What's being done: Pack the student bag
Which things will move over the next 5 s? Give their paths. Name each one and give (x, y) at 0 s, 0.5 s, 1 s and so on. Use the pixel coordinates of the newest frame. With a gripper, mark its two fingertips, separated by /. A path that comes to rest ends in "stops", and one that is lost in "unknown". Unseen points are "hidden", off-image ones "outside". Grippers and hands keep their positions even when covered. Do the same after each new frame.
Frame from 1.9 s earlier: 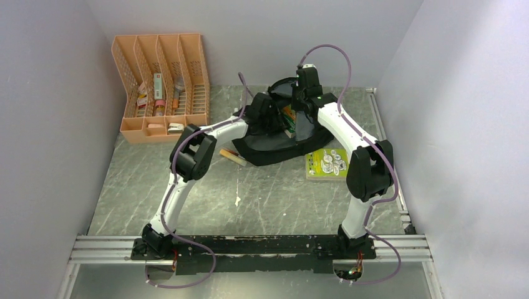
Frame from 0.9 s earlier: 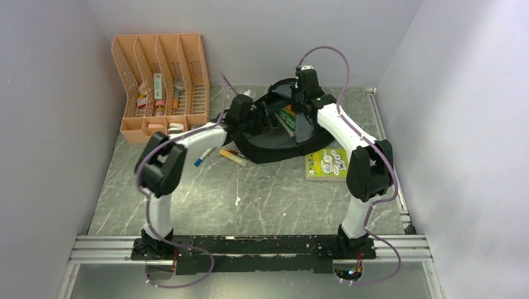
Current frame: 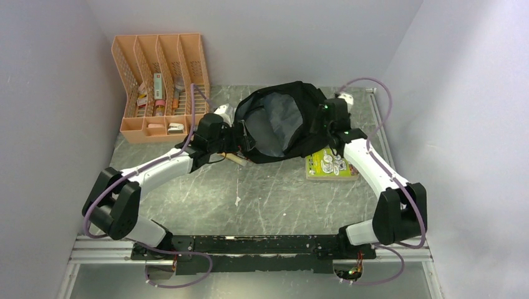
lime green book: (331, 164) (331, 164) (330, 165) (326, 165) (319, 167) (308, 176) (298, 184) (290, 190) (283, 191) (277, 191) (273, 190)
robot's left gripper: (238, 144)/(256, 142) (232, 145)/(251, 146) (232, 146)/(251, 148) (234, 151)/(253, 153) (234, 154)/(252, 155) (235, 165)/(253, 166) (240, 181)/(257, 180) (241, 184)/(259, 182) (241, 188)/(256, 187) (244, 193)/(254, 193) (248, 184)/(258, 185)
robot's right gripper: (316, 126)/(331, 130) (344, 137)/(358, 147) (345, 140)/(358, 150) (340, 145)/(354, 154) (328, 149)/(340, 154) (304, 164)/(316, 167) (304, 174)/(322, 179) (295, 184)/(310, 189) (291, 185)/(307, 190) (289, 189)/(303, 192) (284, 197)/(295, 199)

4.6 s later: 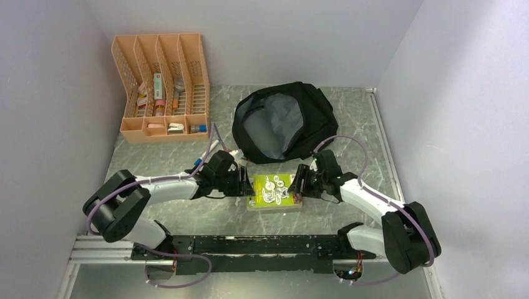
lime green book: (275, 192) (272, 190) (269, 188) (266, 189) (264, 192) (263, 194) (264, 195) (266, 196) (268, 196) (270, 193) (273, 174)
robot's left gripper: (245, 194)/(255, 194) (249, 175)/(261, 177) (230, 157)/(249, 156) (233, 186)/(251, 184) (239, 194)/(256, 191) (241, 191)/(256, 189) (242, 198)/(250, 197) (249, 200)/(250, 200) (251, 201)/(251, 201) (254, 199)/(254, 199) (238, 162)/(251, 165)
robot's right gripper: (288, 191)/(300, 194) (279, 203)/(289, 205) (277, 192)/(294, 192) (276, 182)/(294, 181) (270, 199)/(284, 198) (270, 197)/(285, 198) (272, 195)/(287, 197) (272, 195)/(288, 198) (270, 191)/(283, 197) (271, 197)/(275, 199) (275, 180)/(280, 178)

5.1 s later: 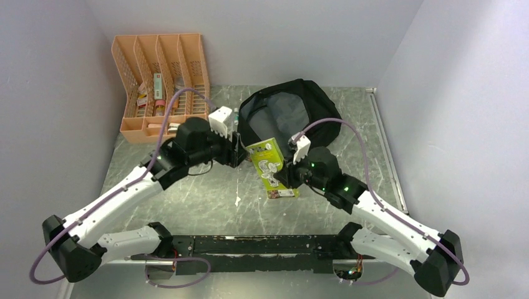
lime green book: (272, 168) (267, 171) (265, 175) (264, 178) (263, 178) (260, 176) (244, 169) (228, 161) (222, 161) (217, 161) (217, 164)
robot's left gripper: (235, 146)/(249, 153) (230, 139)/(240, 158) (243, 151)/(246, 176) (251, 155)/(251, 180) (254, 169)/(253, 180) (255, 173)/(254, 179) (245, 171)/(247, 176) (224, 159)/(229, 161) (216, 159)/(221, 160) (212, 159)/(217, 160) (211, 163)/(217, 163)
robot's right gripper: (274, 175)/(279, 171) (269, 176)/(272, 171) (272, 179)/(275, 173) (270, 185)/(271, 179) (269, 184)/(270, 177) (270, 184)/(273, 174) (279, 166)/(290, 150) (271, 147)/(289, 140) (263, 131)/(282, 122) (270, 124)/(285, 114) (278, 126)/(287, 118)

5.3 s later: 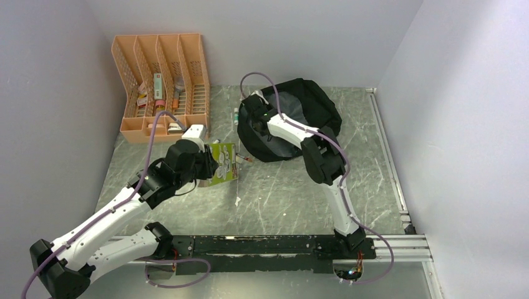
black backpack: (289, 120) (288, 121) (279, 133) (278, 136) (277, 139) (280, 141) (286, 143) stops
lime green book: (217, 164) (236, 143) (249, 132) (258, 132) (271, 129) (286, 128) (295, 133) (297, 135) stops
dark green and orange book: hidden hidden (290, 129) (291, 133) (291, 138) (293, 142) (298, 142) hidden hidden hidden hidden
robot's left gripper: (212, 163)/(217, 163) (228, 142)/(232, 142) (240, 132)/(244, 130) (250, 134)/(253, 131) (263, 128)/(266, 125) (290, 120)/(293, 118) (292, 131)/(295, 129) (284, 134)/(286, 133) (298, 134)/(301, 133) (302, 136)/(306, 134) (294, 139)/(303, 133)
robot's right gripper: (282, 119)/(283, 119) (286, 109)/(286, 109) (282, 120)/(282, 120) (283, 117)/(284, 117) (287, 120)/(287, 120) (292, 126)/(293, 126) (297, 131)/(297, 131) (297, 132)/(297, 132) stops

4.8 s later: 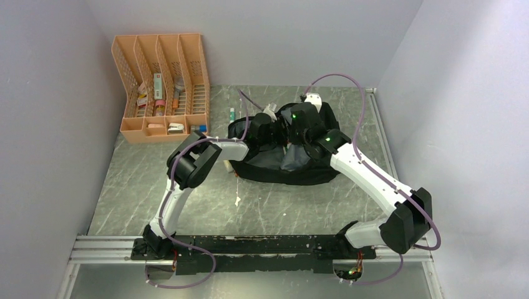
black backpack: (286, 145) (286, 145) (286, 146) (286, 146) (286, 146) (286, 146) (286, 146) (286, 146) (286, 146) (291, 147) (299, 148)
robot's left gripper: (298, 138)/(305, 133) (286, 133)/(298, 126) (278, 138)/(290, 133) (278, 138)/(293, 133) (268, 144)/(286, 139) (264, 144)/(281, 140) (271, 141)/(281, 138) (285, 140)/(293, 139) (282, 145)/(296, 144) (261, 131)/(275, 131) (233, 135)/(248, 135)
robot's right gripper: (292, 133)/(293, 133) (293, 133)/(294, 133) (293, 134)/(294, 134) (293, 134)/(293, 134) (292, 135)/(292, 135) (291, 135)/(292, 135) (291, 135)/(291, 135) (291, 136)/(291, 136) (294, 135)/(294, 135) (308, 132)/(308, 132) (327, 127)/(327, 127)

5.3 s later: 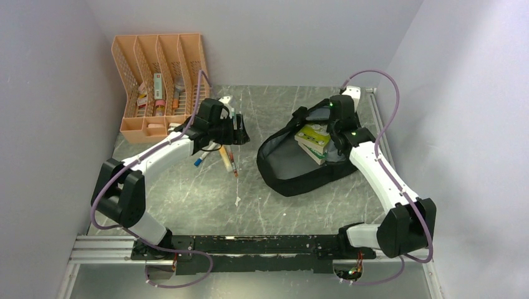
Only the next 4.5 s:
robot's left gripper: (234, 139)/(249, 139) (235, 142)/(251, 143) (246, 151)/(264, 153) (242, 155)/(260, 153) (222, 158)/(240, 154) (222, 161)/(241, 157) (225, 163)/(243, 158) (234, 157)/(251, 153) (245, 153)/(263, 149) (257, 158)/(275, 155)
robot's right gripper: (338, 123)/(338, 123) (315, 129)/(328, 131) (316, 122)/(333, 126) (305, 126)/(320, 127) (270, 161)/(287, 151) (267, 171)/(281, 158) (279, 158)/(280, 158) (283, 147)/(284, 147) (292, 138)/(292, 137) (293, 140)/(293, 140)

